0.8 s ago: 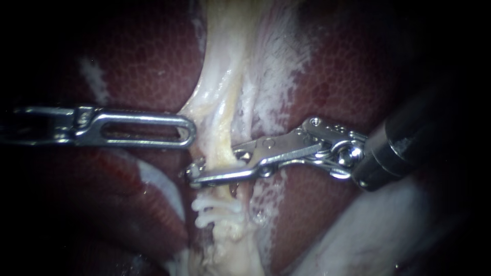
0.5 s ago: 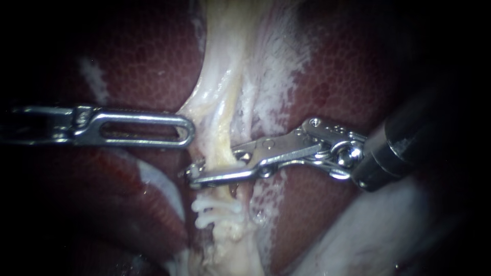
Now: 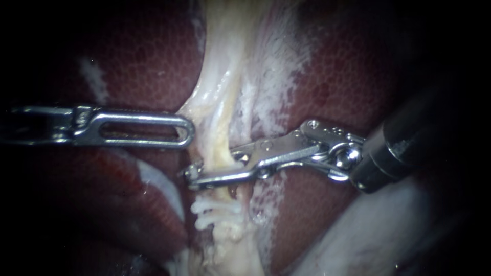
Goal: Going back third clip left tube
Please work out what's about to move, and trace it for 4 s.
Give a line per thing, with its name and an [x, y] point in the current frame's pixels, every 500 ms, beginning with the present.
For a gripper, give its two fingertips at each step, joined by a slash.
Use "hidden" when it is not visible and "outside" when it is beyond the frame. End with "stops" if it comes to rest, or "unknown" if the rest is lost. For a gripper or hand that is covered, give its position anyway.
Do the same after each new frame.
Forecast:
white surgical clip: [217, 171] [216, 163] [214, 167] [216, 164] [217, 162] [218, 164] [218, 166] [224, 165] [234, 162]
pale yellow tissue tube: [220, 156] [219, 154] [217, 155] [217, 155] [219, 154] [220, 155] [221, 156] [226, 156] [235, 155]
left gripper: [194, 131]/[192, 135] [194, 131]/[192, 135] [193, 131]/[191, 135] [193, 131]/[191, 135] [193, 132]/[190, 136] [193, 132]/[190, 135] [193, 131]/[190, 135] [202, 135]/[200, 139] [220, 134]/[217, 139]
right gripper: [183, 173]/[189, 185] [188, 156]/[196, 203] [180, 162]/[193, 210] [202, 151]/[212, 200] [231, 137]/[237, 188] [260, 132]/[268, 184] [289, 126]/[300, 179] [299, 126]/[311, 179] [297, 128]/[308, 182]

